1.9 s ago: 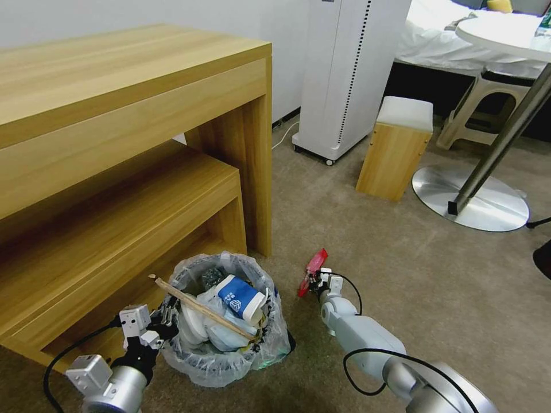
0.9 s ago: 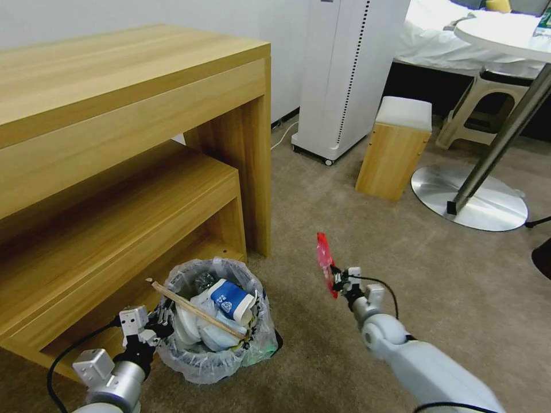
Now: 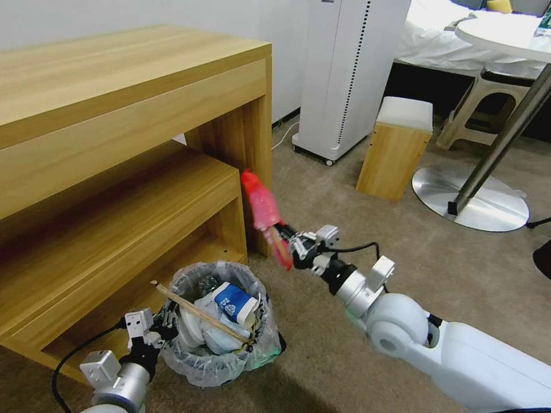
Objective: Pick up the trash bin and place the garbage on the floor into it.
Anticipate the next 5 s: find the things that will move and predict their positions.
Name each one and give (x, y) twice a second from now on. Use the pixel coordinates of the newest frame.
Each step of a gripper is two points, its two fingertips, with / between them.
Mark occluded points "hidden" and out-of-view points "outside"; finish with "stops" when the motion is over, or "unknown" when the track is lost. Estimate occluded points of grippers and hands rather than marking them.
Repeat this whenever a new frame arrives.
trash bin with plastic liner: (220, 324) (222, 320) (222, 317) (222, 319) (221, 321) (222, 322) (224, 323) (225, 324) (226, 325) (230, 327) (233, 328)
red plastic wrapper: (267, 218) (237, 256) (229, 280) (225, 287) (215, 294) (213, 302) (212, 312) (212, 321) (212, 320) (221, 308) (235, 299)
robot's left gripper: (178, 298)/(179, 298) (177, 293)/(178, 293) (177, 290)/(178, 290) (177, 291)/(178, 290) (176, 294)/(177, 294) (177, 299)/(178, 299) (182, 300)/(183, 300) (183, 297)/(184, 297) (181, 297)/(182, 297) (186, 298)/(187, 298) (191, 296)/(192, 296)
robot's right gripper: (271, 226)/(271, 226) (240, 265)/(240, 265) (240, 287)/(240, 287) (242, 286)/(237, 292) (247, 269)/(226, 294) (256, 257)/(227, 289) (258, 272)/(229, 302) (248, 286)/(219, 318) (237, 292)/(209, 325) (256, 273)/(228, 302) (269, 263)/(244, 294)

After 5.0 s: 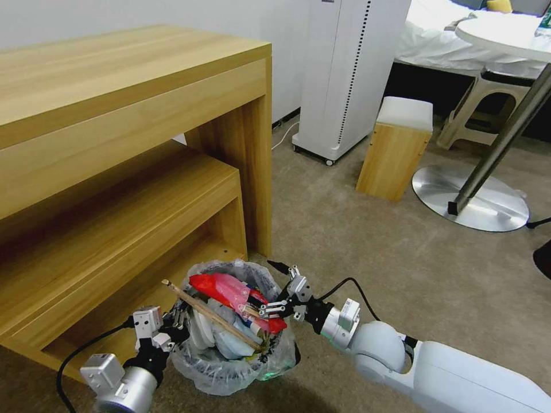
trash bin with plastic liner: (233, 328) (236, 328) (238, 327) (241, 327) (243, 327) (245, 327) (244, 325) (243, 324) (241, 325) (238, 328) (232, 334)
red plastic wrapper: (235, 299) (236, 299) (233, 297) (230, 296) (229, 305) (232, 306) (233, 315) (231, 316) (228, 318) (226, 320) (224, 326)
robot's right gripper: (269, 263)/(244, 294) (268, 259)/(243, 292) (263, 255)/(238, 290) (261, 254)/(236, 291) (259, 261)/(237, 302) (259, 260)/(239, 305) (261, 273)/(244, 319) (264, 277)/(248, 324) (259, 287)/(246, 337) (257, 290)/(245, 343) (255, 277)/(241, 331)

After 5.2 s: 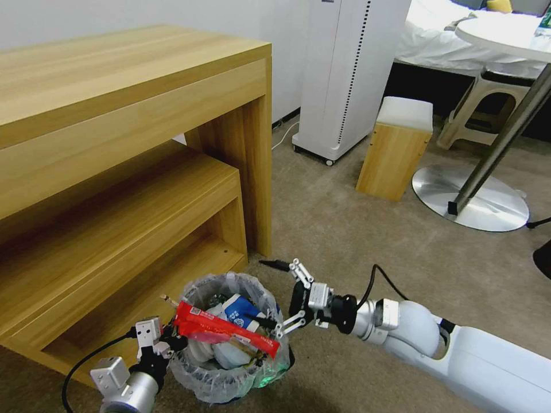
red plastic wrapper: (223, 330) (218, 336) (212, 333) (209, 330) (212, 322) (216, 316) stops
robot's left gripper: (188, 310)/(189, 310) (185, 321)/(186, 321) (180, 327)/(181, 327) (178, 325)/(179, 325) (162, 323)/(181, 317) (149, 324)/(183, 314) (139, 321)/(175, 311) (133, 312)/(170, 303) (134, 309)/(173, 300) (135, 307)/(176, 298) (132, 306)/(174, 298)
robot's right gripper: (262, 264)/(247, 317) (276, 236)/(258, 285) (283, 225)/(262, 272) (285, 226)/(264, 272) (286, 228)/(265, 274) (284, 232)/(263, 278) (286, 231)/(264, 275) (302, 218)/(275, 255) (340, 199)/(308, 224) (389, 189)/(352, 197) (420, 195)/(381, 194)

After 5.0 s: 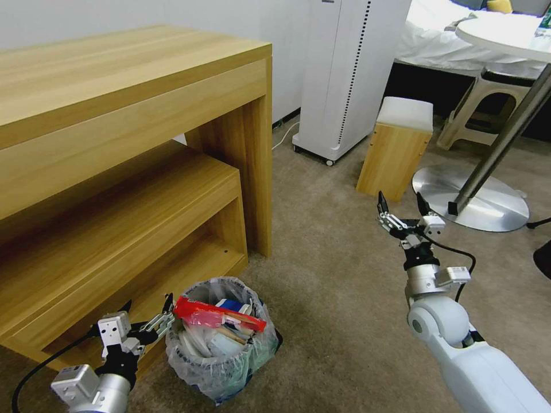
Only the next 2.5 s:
robot's left gripper: (132, 306)/(174, 298) (124, 309)/(169, 301) (114, 307)/(162, 300) (118, 300)/(163, 291) (128, 300)/(172, 292) (132, 297)/(175, 290)
robot's right gripper: (420, 195)/(381, 194) (434, 215)/(394, 212) (424, 224)/(387, 216) (432, 224)/(394, 213) (437, 232)/(398, 222) (431, 235)/(391, 226)

